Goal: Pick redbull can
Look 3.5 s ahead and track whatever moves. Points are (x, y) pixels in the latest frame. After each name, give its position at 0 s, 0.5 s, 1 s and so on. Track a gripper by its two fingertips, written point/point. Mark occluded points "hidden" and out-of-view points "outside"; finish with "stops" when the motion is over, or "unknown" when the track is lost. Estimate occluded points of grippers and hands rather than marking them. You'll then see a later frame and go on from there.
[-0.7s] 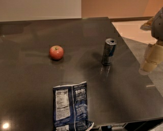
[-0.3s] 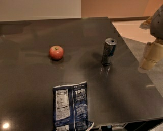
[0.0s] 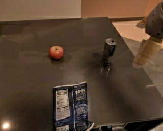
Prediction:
Red Bull can: (109, 52) (109, 52) (109, 52) (109, 52) (108, 52) (108, 51) (107, 49) (106, 48)
robot gripper: (137, 66)/(137, 26) (126, 60)/(129, 27) (119, 58)/(122, 29) (114, 58)/(117, 31) (110, 58)/(112, 33) (108, 54)/(110, 34) (107, 50)/(108, 34) (106, 47)/(107, 35)

